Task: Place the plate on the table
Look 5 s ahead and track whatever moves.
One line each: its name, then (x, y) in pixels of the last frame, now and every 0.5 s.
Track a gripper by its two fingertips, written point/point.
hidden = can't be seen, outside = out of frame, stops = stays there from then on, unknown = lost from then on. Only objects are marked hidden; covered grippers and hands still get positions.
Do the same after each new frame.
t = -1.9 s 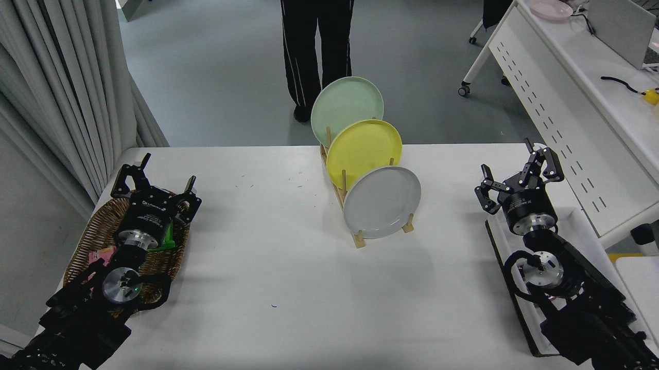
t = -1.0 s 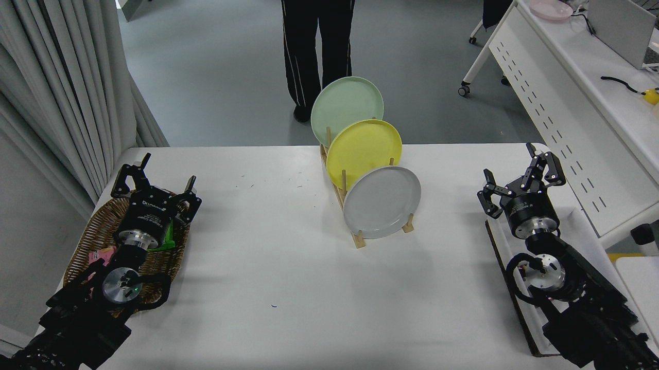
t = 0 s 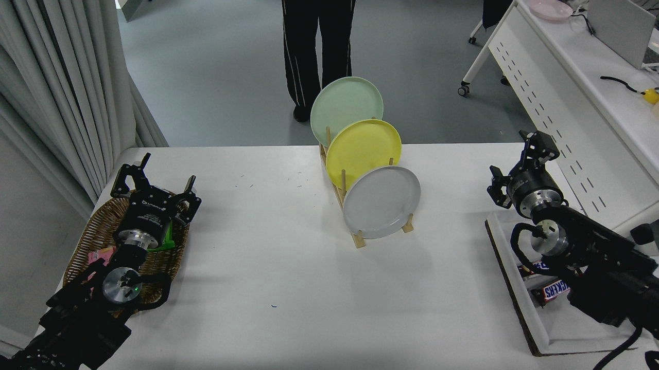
robot's right gripper: (528, 132)/(501, 164) (493, 126)/(480, 163) (455, 136)/(448, 178) (445, 147)/(442, 190) (422, 135)/(421, 177) (407, 133)/(405, 173) (397, 138)/(395, 171) (384, 147)/(383, 172) (384, 150)/(382, 170) (395, 146)/(393, 165) (396, 146)/(394, 162)

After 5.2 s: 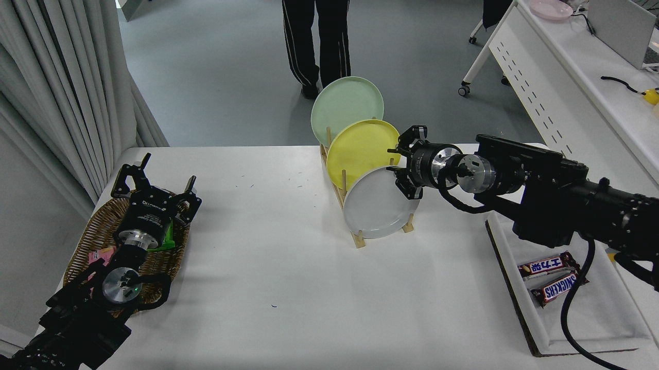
grey plate: (382, 202) (382, 202) (382, 202) (382, 202) (381, 201) (380, 200) (380, 190) (376, 175) (364, 156) (335, 182) (319, 229)
robot's right gripper: (395, 149)/(394, 162) (393, 154)/(393, 165) (393, 158)/(393, 165) (393, 159)/(393, 165) (392, 160)/(392, 160) (391, 162)/(391, 162) (394, 144)/(394, 144) (387, 125)/(387, 125) (378, 105)/(378, 105) (356, 126)/(356, 126) (345, 189)/(345, 189)

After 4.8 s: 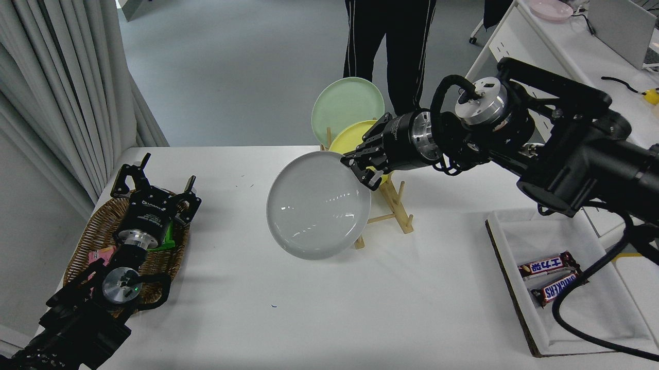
grey plate: (319, 205) (319, 262) (322, 295) (320, 305) (317, 312) (325, 326) (328, 316) (331, 319) (334, 319) stops
robot's right gripper: (349, 163)/(349, 163) (353, 225)/(353, 225) (361, 276)/(361, 276) (360, 281)/(360, 281) (357, 289)/(357, 289) (362, 299)/(362, 299) (366, 288)/(366, 288) (368, 291)/(368, 291) (371, 292)/(371, 292) (373, 292)/(373, 292) (380, 285)/(367, 296)

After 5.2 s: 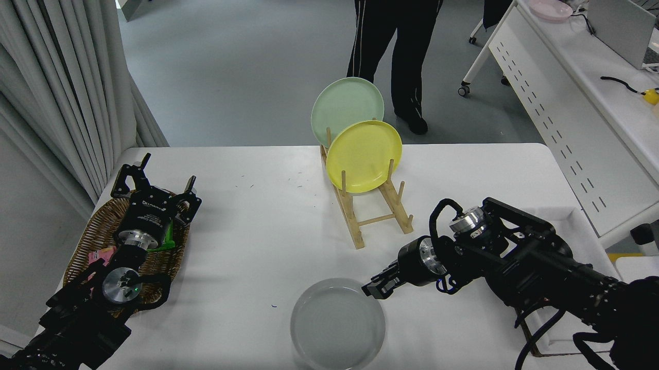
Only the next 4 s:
robot's right gripper: (389, 278)/(364, 300) (374, 257)/(350, 280) (371, 213)/(347, 241) (381, 154)/(357, 190) (428, 106)/(396, 142) (459, 92)/(422, 127) (502, 126)/(466, 155) (530, 153)/(492, 178) (534, 160)/(496, 183)

